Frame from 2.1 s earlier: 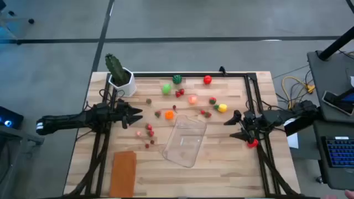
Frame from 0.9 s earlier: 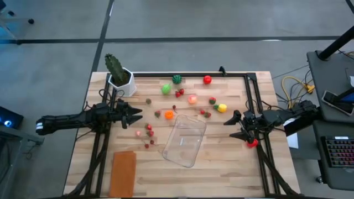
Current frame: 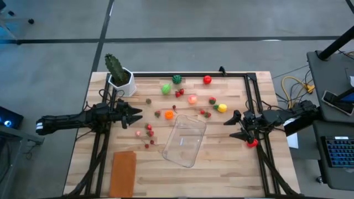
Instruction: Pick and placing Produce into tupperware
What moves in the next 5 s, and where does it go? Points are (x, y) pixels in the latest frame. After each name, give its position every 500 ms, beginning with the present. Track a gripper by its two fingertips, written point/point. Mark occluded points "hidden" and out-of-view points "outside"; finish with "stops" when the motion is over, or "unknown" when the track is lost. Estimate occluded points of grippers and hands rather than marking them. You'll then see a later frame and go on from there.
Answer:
robot's left gripper: (142, 112)/(143, 117) (142, 112)/(143, 117) (142, 112)/(143, 117) (142, 112)/(143, 117) (142, 107)/(143, 113) (132, 89)/(137, 97) (135, 93)/(139, 100) (142, 103)/(143, 113) (141, 98)/(143, 108) (143, 100)/(146, 109) (146, 104)/(148, 109)
robot's right gripper: (229, 135)/(223, 124) (229, 135)/(223, 124) (229, 133)/(224, 123) (228, 122)/(225, 112) (239, 107)/(242, 93) (229, 101)/(238, 88) (235, 70)/(251, 68) (223, 69)/(239, 65) (220, 68)/(233, 65) (224, 95)/(236, 92) (225, 97)/(237, 93)

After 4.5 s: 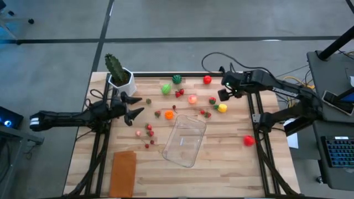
red bell pepper: (249, 140) (249, 140) (248, 140) (248, 140) (248, 140) (248, 140) (247, 141) (245, 142) (242, 144) (232, 140) (208, 127)
robot's left gripper: (144, 100)/(146, 109) (146, 104)/(148, 109) stops
robot's right gripper: (224, 96)/(237, 92) (224, 97)/(237, 93) (230, 112)/(242, 106) (232, 123)/(242, 114) (246, 138)/(253, 127) (245, 144)/(249, 132) (248, 147)/(254, 136) (243, 150)/(250, 140) (238, 152)/(246, 142) (239, 150)/(245, 142) (214, 134)/(221, 127)

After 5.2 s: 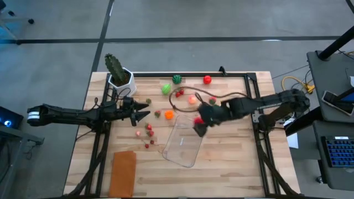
red bell pepper: (199, 122) (194, 129) (188, 137) (184, 143) stops
robot's left gripper: (149, 105)/(150, 111) (149, 105)/(150, 111) (149, 106)/(150, 112) (147, 98)/(146, 102) (137, 77)/(131, 83) (135, 105)/(137, 113) (136, 122)/(136, 130) (138, 126)/(139, 133) (138, 129)/(139, 137) (139, 132)/(140, 137) (145, 130)/(145, 133)
robot's right gripper: (193, 127)/(199, 120) (186, 138)/(191, 131) (176, 128)/(186, 120) (183, 111)/(194, 102) (194, 104)/(204, 93) (199, 105)/(210, 94) (202, 104)/(212, 93) (203, 106)/(214, 96) stops

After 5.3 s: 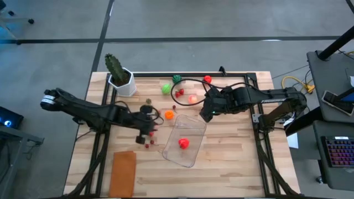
small pink fruit: (155, 128) hidden hidden hidden (176, 135) stops
red strawberry: hidden hidden hidden hidden hidden hidden hidden hidden (175, 137) (182, 161) (183, 161)
robot's left gripper: (159, 125)/(158, 129) (180, 135)/(178, 139) (169, 119)/(167, 130) (144, 122)/(151, 127) (144, 123)/(152, 127) (146, 125)/(152, 129) (149, 125)/(152, 128) (164, 118)/(167, 122) (177, 132)/(177, 138) (177, 126)/(178, 136) (167, 118)/(170, 128)
robot's right gripper: (203, 108)/(214, 98) (205, 115)/(216, 106) (206, 117)/(217, 107) (207, 109)/(220, 100) (207, 107)/(220, 98) (207, 107)/(220, 98) (209, 106)/(222, 98) (223, 109)/(238, 104) (225, 113)/(238, 112) (224, 115)/(237, 112) (219, 108)/(231, 104)

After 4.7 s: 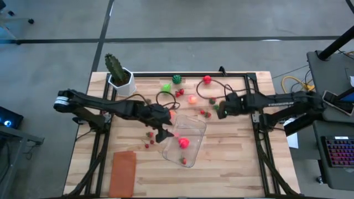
yellow toy pineapple: (221, 108) (221, 108) (221, 108) (220, 108) (217, 104) (208, 112) (195, 139) (190, 150) stops
robot's left gripper: (172, 124)/(174, 134) (166, 117)/(168, 127) (163, 117)/(165, 127) (162, 115)/(164, 125) (162, 115)/(165, 125) (161, 113)/(164, 124) (160, 113)/(164, 123) (160, 113)/(164, 123) (159, 111)/(163, 121) stops
robot's right gripper: (221, 111)/(234, 108) (220, 111)/(230, 104) (219, 114)/(226, 104) (219, 113)/(224, 107) (221, 110)/(225, 106) (200, 121)/(203, 115) (195, 126)/(200, 115) (209, 97)/(220, 94) (207, 101)/(217, 98) (208, 102)/(216, 99) (210, 103)/(216, 101)

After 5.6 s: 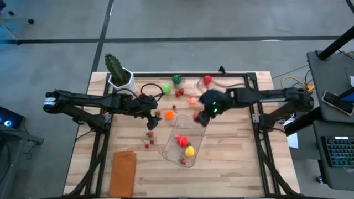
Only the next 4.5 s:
red tomato with green top: (197, 115) (189, 144) (197, 130) stops
round red apple: (207, 80) (207, 80) (207, 80) (207, 80) (207, 80) (207, 80) (207, 80) (207, 79) (202, 79) (195, 124)
robot's left gripper: (157, 108)/(161, 118) (156, 107)/(161, 116) (151, 106)/(157, 115) (147, 94)/(153, 103) (148, 89)/(154, 96) stops
robot's right gripper: (194, 121)/(198, 116) (187, 138)/(191, 131) (195, 109)/(203, 102) (202, 86)/(212, 82) (204, 85)/(214, 82) (203, 81)/(212, 78) (202, 82)/(211, 78) (204, 83)/(211, 80) (197, 85)/(204, 82) (195, 129)/(198, 121)

